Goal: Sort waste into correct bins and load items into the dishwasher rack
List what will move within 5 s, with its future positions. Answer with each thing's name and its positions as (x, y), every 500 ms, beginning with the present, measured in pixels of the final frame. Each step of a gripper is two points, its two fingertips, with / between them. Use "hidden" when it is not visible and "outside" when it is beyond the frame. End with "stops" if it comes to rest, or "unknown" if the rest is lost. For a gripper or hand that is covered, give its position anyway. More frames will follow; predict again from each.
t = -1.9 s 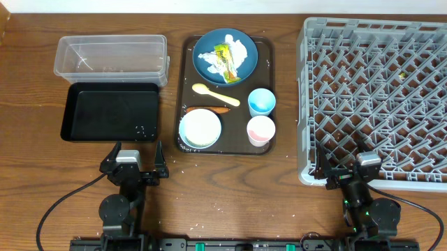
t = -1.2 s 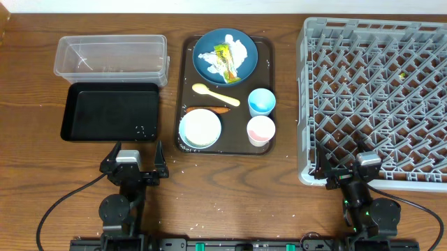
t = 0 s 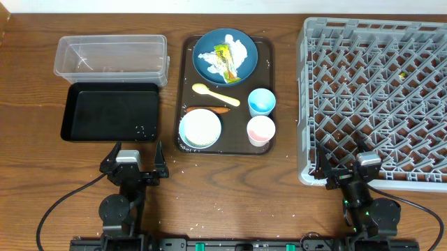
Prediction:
yellow snack wrapper: (226, 63) (226, 63) (226, 63) (226, 63) (226, 63) (226, 63) (226, 63) (225, 63) (201, 49) (172, 32) (157, 49)
crumpled white napkin: (223, 57) (223, 57) (223, 57) (223, 57) (223, 57) (223, 57) (223, 57) (224, 58) (201, 42) (172, 20) (155, 48)
robot's left gripper: (122, 143)/(159, 142) (122, 143)/(159, 142) (112, 121)/(155, 125) (131, 26)/(174, 32) (194, 17)/(227, 22) (207, 49)/(236, 45) (207, 59)/(236, 56) (214, 63)/(230, 61) (220, 58)/(221, 58) (164, 19)/(165, 18) (128, 59)/(128, 58)
robot's right gripper: (319, 146)/(356, 139) (320, 144)/(357, 137) (333, 134)/(380, 122) (327, 83)/(371, 66) (314, 83)/(351, 69) (313, 89)/(348, 77) (313, 90)/(348, 78) stops

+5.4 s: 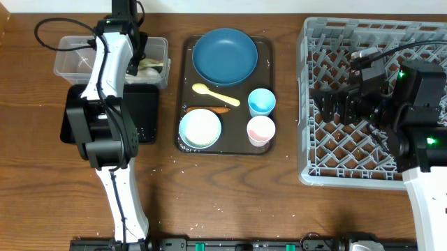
light blue bowl: (200, 129) (200, 129) (200, 129) (200, 128) (200, 126) (200, 122) (164, 112) (144, 108) (131, 105) (123, 100) (118, 95)
white rice: (201, 130) (201, 130) (201, 130) (201, 129) (201, 128) (201, 125) (165, 115) (143, 116) (127, 120) (118, 122) (120, 123)
orange carrot: (207, 110) (207, 110) (207, 110) hidden hidden hidden (208, 97) stops
robot's left gripper: (128, 69)/(135, 46) (126, 46)/(149, 26) (189, 105)/(214, 104) (210, 127)/(231, 131) (220, 130)/(222, 130) (219, 124)/(220, 124) (178, 100)/(179, 100) (130, 94)/(130, 93) (122, 93)/(122, 92) (113, 86)/(113, 85) (104, 83)/(104, 83)

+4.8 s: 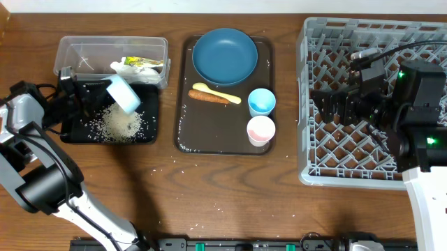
light blue bowl: (123, 94) (110, 96) (115, 100) (116, 98) (149, 94) (176, 112) (204, 130) stops
robot's left gripper: (110, 83)/(110, 82) (98, 85)/(98, 84) (102, 88)/(102, 87) (103, 86)/(102, 86) (150, 83)/(150, 83) (212, 116)/(213, 116) (219, 131)/(228, 132) (217, 108)/(235, 109) (202, 89)/(220, 87) (195, 99)/(210, 92) (198, 101)/(210, 95)

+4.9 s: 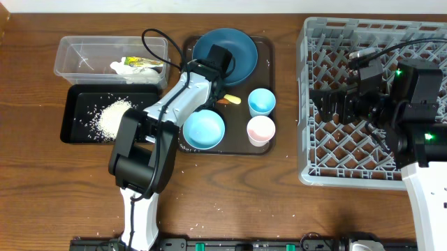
orange carrot: (208, 97) (208, 97) (208, 97) (207, 98) (194, 95) (175, 90) (156, 86) (112, 96) (115, 118) (119, 126) (119, 126)
robot's left gripper: (198, 101)/(209, 95) (201, 100)/(209, 96) (198, 101)/(209, 95) (194, 102)/(207, 92) (197, 100)/(203, 95) (191, 85)/(197, 81) (172, 78)/(178, 73) (101, 99)/(104, 92) (107, 120)/(111, 113) (110, 123)/(114, 116) (117, 119)/(123, 110)

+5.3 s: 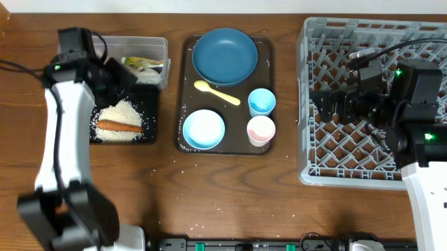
pink cup: (261, 131) (261, 131) (261, 131) (258, 130) (246, 115) (248, 90) (255, 79) (256, 77) (264, 68) (305, 69) (348, 97)
robot's left gripper: (127, 89)/(139, 76) (221, 96)/(241, 97) (241, 123)/(259, 127) (243, 129)/(247, 130) (234, 129)/(235, 129) (238, 86)/(238, 85) (246, 84)/(246, 84) (247, 84)/(247, 84) (246, 86)/(247, 82) (245, 86)/(247, 81) (223, 91)/(232, 87)
robot's right gripper: (310, 92)/(345, 81) (311, 91)/(345, 80) (310, 92)/(344, 82) (310, 92)/(344, 82) (310, 91)/(344, 81) (277, 79)/(302, 66) (260, 86)/(279, 70) (251, 90)/(262, 74) (256, 85)/(264, 72) (308, 70)/(321, 65) (356, 96)/(378, 102)

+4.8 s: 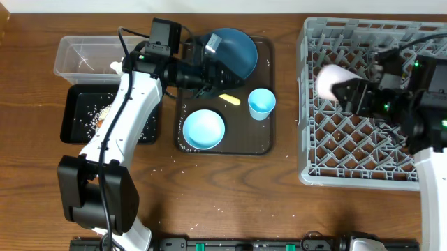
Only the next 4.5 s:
pink cup: (338, 84) (362, 116) (354, 123) (346, 130) stops
light blue cup: (261, 104) (261, 104) (261, 104) (261, 104) (259, 105) (258, 105) (248, 85) (238, 66) (238, 67) (234, 69)
robot's left gripper: (236, 87)/(242, 83) (213, 94)/(223, 90) (210, 94)/(221, 90) (213, 94)/(224, 91) (226, 98)/(245, 98) (239, 106)/(252, 107) (245, 97)/(246, 97) (230, 70)/(230, 70) (232, 72)/(232, 72) (232, 73)/(232, 71)
robot's right gripper: (336, 88)/(355, 92) (357, 115)/(379, 121) (342, 127)/(362, 133) (330, 126)/(364, 135) (338, 99)/(375, 108) (340, 97)/(378, 106) (331, 87)/(367, 95) (264, 73)/(282, 58) (240, 84)/(247, 61) (238, 81)/(242, 67)

